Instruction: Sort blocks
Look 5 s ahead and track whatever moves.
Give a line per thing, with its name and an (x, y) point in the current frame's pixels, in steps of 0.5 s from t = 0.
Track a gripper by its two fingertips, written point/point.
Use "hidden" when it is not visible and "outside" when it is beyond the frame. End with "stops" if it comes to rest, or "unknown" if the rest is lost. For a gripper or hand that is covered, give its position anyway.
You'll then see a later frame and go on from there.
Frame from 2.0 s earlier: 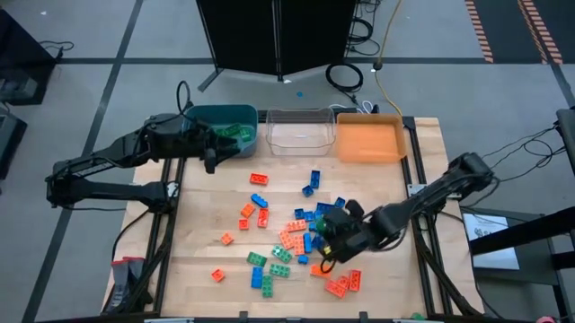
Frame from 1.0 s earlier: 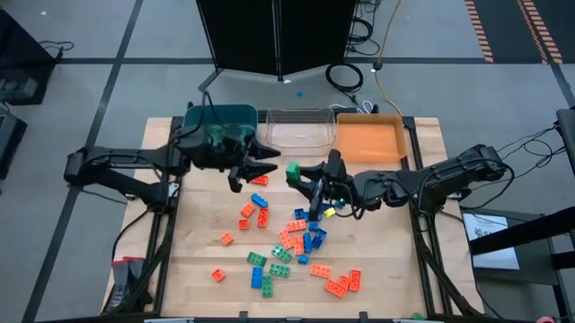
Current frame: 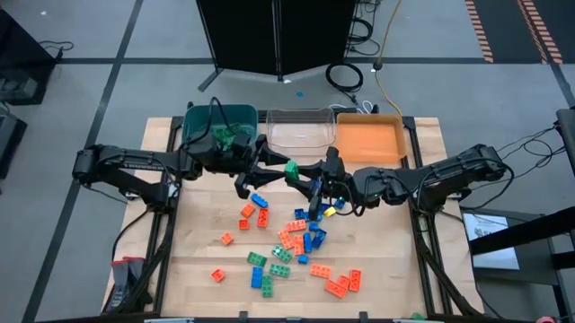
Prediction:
small green block: (291, 170) (289, 169) (288, 168) (288, 169) (285, 166) (275, 146) (269, 134) hidden hidden (246, 131) (246, 131)
robot's left gripper: (291, 161)/(286, 174) (290, 161)/(286, 175) (290, 161)/(286, 175) (290, 163)/(287, 174) (290, 164)/(287, 174) (289, 155)/(287, 164) (240, 120)/(247, 124) (231, 116)/(238, 119) (233, 121)/(244, 127) (227, 130)/(235, 139) (237, 200)/(238, 216)
robot's right gripper: (287, 176)/(290, 168) (286, 175)/(289, 168) (284, 175)/(287, 167) (284, 177)/(286, 169) (283, 178)/(286, 168) (285, 192)/(293, 172) (291, 208)/(298, 187) (292, 208)/(299, 188) (296, 214)/(303, 194) (289, 249)/(294, 229) (318, 273)/(322, 252)

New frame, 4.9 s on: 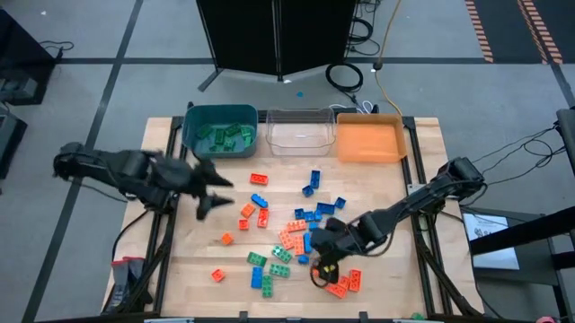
long green block: (257, 259) (257, 259) (257, 259) (257, 259) (257, 259) (257, 259) (257, 228) (235, 155) (233, 130) stops
robot's left gripper: (234, 188)/(235, 203) (250, 225)/(247, 243) (258, 243)/(253, 259) (257, 251)/(252, 267) (258, 251)/(253, 266) (256, 257)/(254, 264) (255, 230)/(255, 239) (233, 150)/(239, 156) (225, 123)/(232, 128) (227, 128)/(237, 135) (251, 152)/(257, 163)
robot's right gripper: (314, 269)/(317, 248) (320, 278)/(325, 257) (322, 282)/(327, 261) (321, 281)/(327, 261) (322, 281)/(328, 261) (322, 281)/(328, 261) (320, 278)/(327, 258) (317, 273)/(325, 254) (315, 270)/(324, 251) (315, 270)/(324, 252) (319, 273)/(326, 253)

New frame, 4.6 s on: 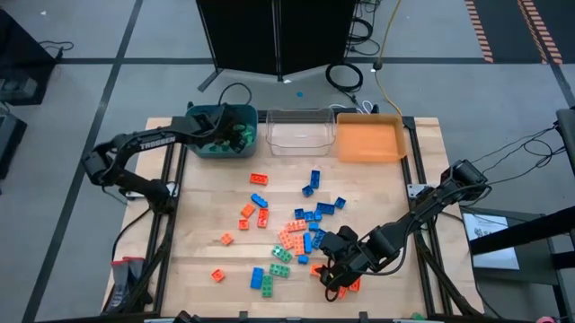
long green block: (282, 254) (282, 254) (282, 254) (282, 254) (283, 253) (284, 252) (283, 246) (264, 198) (238, 140) (225, 123) (226, 128)
robot's left gripper: (226, 128)/(238, 136) (255, 168)/(258, 181) (267, 220)/(262, 237) (277, 240)/(270, 256) (280, 245)/(273, 260) (282, 244)/(277, 255) (280, 239)/(278, 247) (271, 205)/(272, 214) (227, 133)/(234, 138) (220, 124)/(227, 126) (217, 131)/(226, 134)

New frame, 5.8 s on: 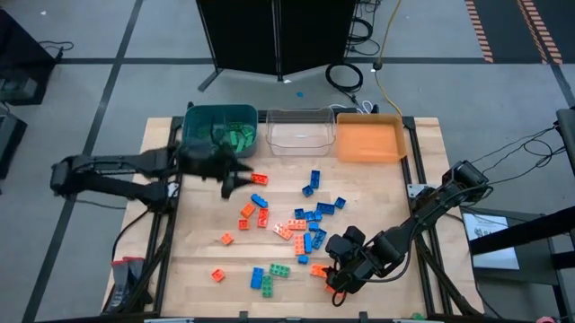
long green block: (279, 270) (279, 270) (279, 270) (279, 270) (279, 270) (281, 266) (282, 259) (279, 237) (252, 159) (224, 117) (224, 121)
long green block: (267, 286) (267, 286) (267, 286) (267, 286) (267, 286) (278, 292) (296, 301) (310, 309) stops
robot's left gripper: (254, 172)/(256, 183) (268, 224)/(267, 239) (282, 249)/(279, 264) (283, 257)/(280, 272) (282, 261)/(277, 276) (281, 265)/(276, 279) (275, 259)/(273, 267) (282, 244)/(281, 252) (243, 148)/(249, 156) (219, 116)/(226, 121) (219, 126)/(226, 131)

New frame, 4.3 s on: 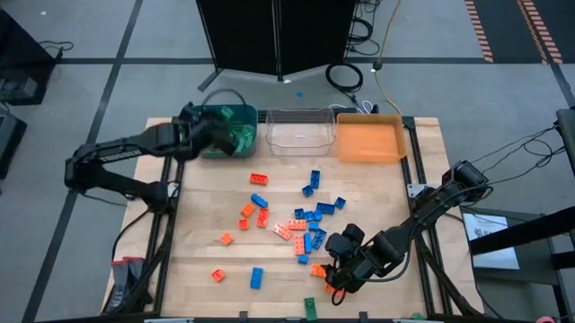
long green block: (224, 114) (224, 121) hidden hidden (223, 135) stops
long green block: (310, 309) (310, 309) (310, 309) (310, 309) (310, 309) (310, 309) (310, 309) (310, 309) (310, 309) (295, 279) (289, 267)
long red-orange block: (336, 288) (336, 288) (336, 288) (341, 293) (345, 297) (347, 299) (347, 299) hidden (347, 299) stops
robot's left gripper: (218, 117)/(226, 122) (221, 122)/(227, 126) (218, 125)/(231, 133) (246, 143)/(254, 153) (255, 174)/(257, 191) (254, 185)/(255, 204) (253, 189)/(254, 209) (249, 193)/(252, 212) (249, 193)/(252, 211) (247, 193)/(250, 212) (250, 203)/(253, 222)
robot's right gripper: (321, 266)/(330, 247) (320, 266)/(330, 247) (319, 263)/(329, 245) (314, 276)/(320, 254) (321, 310)/(322, 288) (320, 310)/(319, 288) (321, 315)/(313, 291) (329, 319)/(329, 318) outside (305, 288)/(305, 288) (300, 263)/(300, 263)

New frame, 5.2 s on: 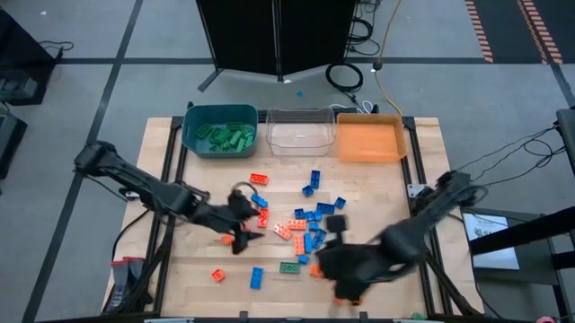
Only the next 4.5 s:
long green block: (289, 267) (289, 267) (289, 267) (289, 267) (289, 267) (283, 245) (259, 193) (219, 116) (222, 123) (224, 131)
robot's left gripper: (261, 216)/(264, 236) (281, 239)/(282, 260) (281, 250)/(282, 270) (287, 257)/(286, 278) (289, 259)/(289, 277) (287, 260)/(288, 268) (257, 177)/(261, 185) (212, 105)/(219, 110) (223, 112)/(229, 115) (225, 134)/(231, 139)
robot's right gripper: (315, 254)/(315, 254) (335, 250)/(335, 250) (339, 260)/(339, 260) (343, 263)/(343, 263) stops

